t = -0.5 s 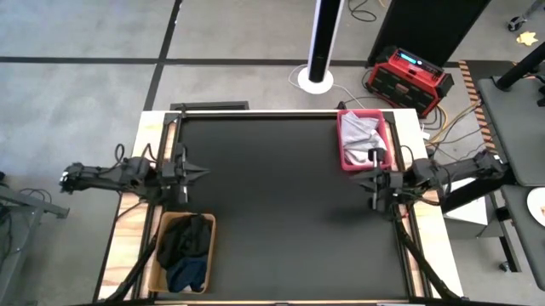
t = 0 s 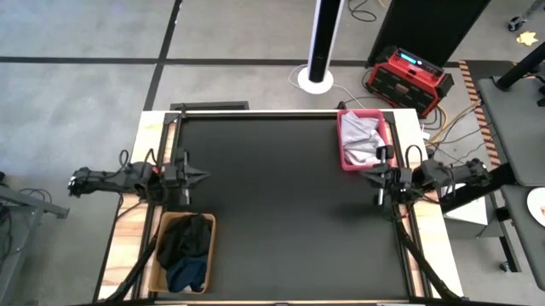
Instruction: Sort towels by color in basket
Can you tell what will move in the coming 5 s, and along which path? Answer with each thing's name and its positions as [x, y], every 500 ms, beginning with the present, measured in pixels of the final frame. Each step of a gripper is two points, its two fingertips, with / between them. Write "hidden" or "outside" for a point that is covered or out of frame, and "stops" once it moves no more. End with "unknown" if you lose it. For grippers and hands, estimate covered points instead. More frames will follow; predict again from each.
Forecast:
right gripper: [359, 172]/[359, 172] [356, 175]/[356, 175] [353, 178]/[353, 178] stops

